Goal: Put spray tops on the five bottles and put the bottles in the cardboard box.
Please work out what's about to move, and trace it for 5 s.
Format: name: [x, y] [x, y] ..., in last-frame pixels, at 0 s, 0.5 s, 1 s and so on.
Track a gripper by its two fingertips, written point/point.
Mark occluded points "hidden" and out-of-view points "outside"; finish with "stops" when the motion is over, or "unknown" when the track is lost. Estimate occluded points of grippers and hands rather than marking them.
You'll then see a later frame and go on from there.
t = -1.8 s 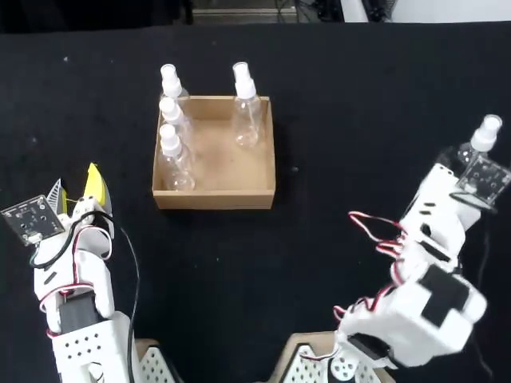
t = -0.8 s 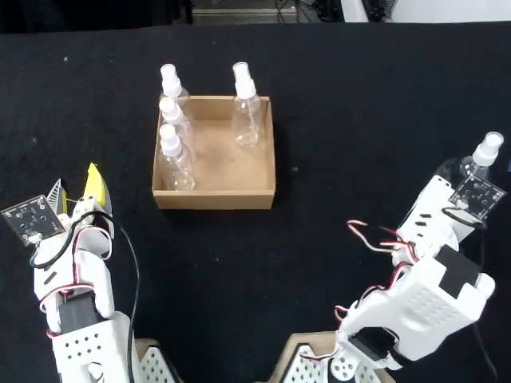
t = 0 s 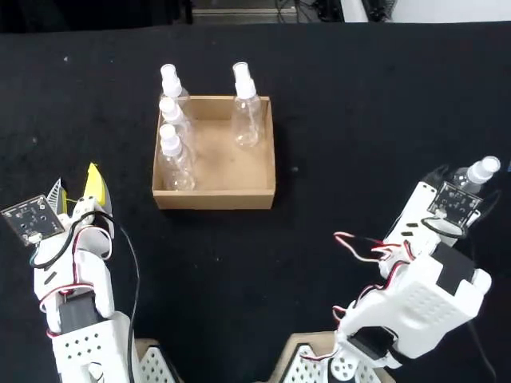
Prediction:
clear spray bottle with white top: [466, 180] [465, 179] [465, 180] [462, 177] [466, 179] [464, 177] [456, 174] [439, 170] [422, 165] stops
right gripper: [447, 165]/[500, 191] [450, 162]/[502, 188] [446, 167]/[497, 192] [445, 166]/[479, 184] [448, 164]/[497, 188] [453, 157]/[498, 179] [446, 155]/[472, 171] [427, 158]/[455, 169] [409, 160]/[438, 168] [410, 156]/[438, 163] [411, 152]/[439, 158]

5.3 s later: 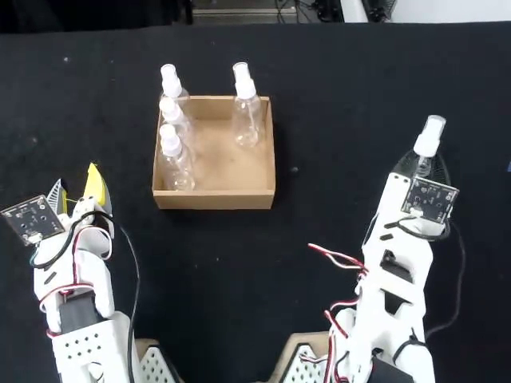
clear spray bottle with white top: [420, 160] [418, 176] [422, 190] [426, 197] [425, 200] [422, 199] [417, 198] [414, 196] [397, 175] [328, 154] [280, 148]
right gripper: [412, 150]/[440, 156] [412, 162]/[437, 169] [418, 170]/[449, 183] [419, 173]/[458, 190] [414, 176]/[454, 193] [408, 178]/[448, 193] [403, 179]/[440, 192] [399, 181]/[430, 191] [380, 161]/[415, 167] [304, 141]/[351, 141] [253, 136]/[300, 133]

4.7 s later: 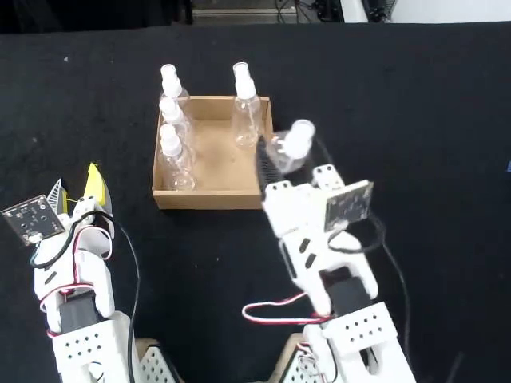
clear spray bottle with white top: [288, 149] [274, 146] [259, 144] [248, 142] [248, 145] [248, 148] [248, 151] stops
right gripper: [261, 136]/[311, 134] [248, 137]/[293, 132] [235, 137]/[275, 130] [225, 139]/[260, 129] [225, 142]/[261, 131] [226, 144]/[261, 134] [226, 148]/[263, 136] [224, 152]/[270, 136] [225, 151]/[271, 136] [228, 138]/[279, 128] [250, 123]/[315, 112]

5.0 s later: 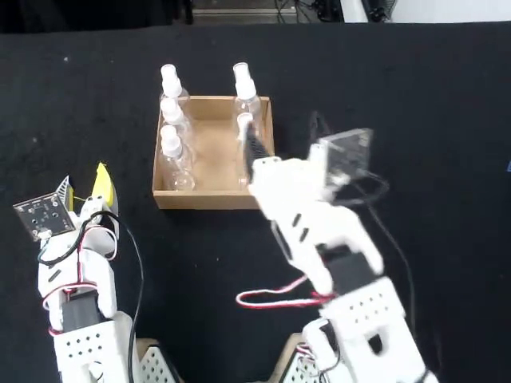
left gripper: [69, 176]/[101, 163] [71, 180]/[78, 178] [80, 197]/[87, 196] [85, 218]/[92, 217] [92, 238]/[99, 237] [95, 243]/[102, 242] [116, 242]/[123, 243] [122, 242]/[128, 243] stops
right gripper: [250, 123]/[315, 112] [315, 161]/[326, 159] [359, 219]/[367, 219] [376, 244]/[383, 246] [375, 246]/[383, 247] [374, 246]/[381, 247] [354, 243]/[361, 244] stops

